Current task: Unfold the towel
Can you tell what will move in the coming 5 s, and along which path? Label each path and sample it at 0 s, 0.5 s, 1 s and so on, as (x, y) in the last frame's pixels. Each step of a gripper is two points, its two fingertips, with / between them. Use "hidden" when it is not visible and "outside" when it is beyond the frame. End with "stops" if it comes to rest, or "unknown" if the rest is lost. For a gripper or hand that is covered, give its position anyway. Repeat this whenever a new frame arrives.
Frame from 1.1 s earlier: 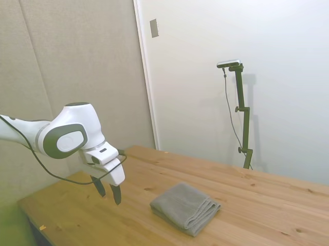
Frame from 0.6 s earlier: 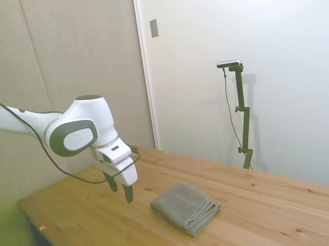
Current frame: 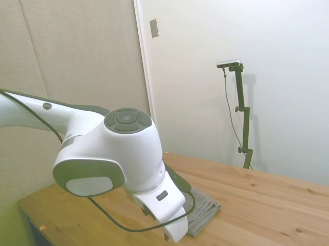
gray towel: (185, 208) (185, 208) (185, 208) (185, 208) (185, 208) (185, 208) (185, 208) (185, 208) (185, 208) (185, 206) (181, 201)
gripper: (168, 237)/(150, 214) (179, 235)/(161, 212) (206, 233)/(190, 211) (195, 229)/(179, 208) (186, 231)/(170, 211) (186, 232)/(169, 212) (187, 230)/(171, 210) (185, 227)/(174, 215) (182, 220)/(179, 217) (186, 206)/(185, 206) (162, 168)/(162, 168)

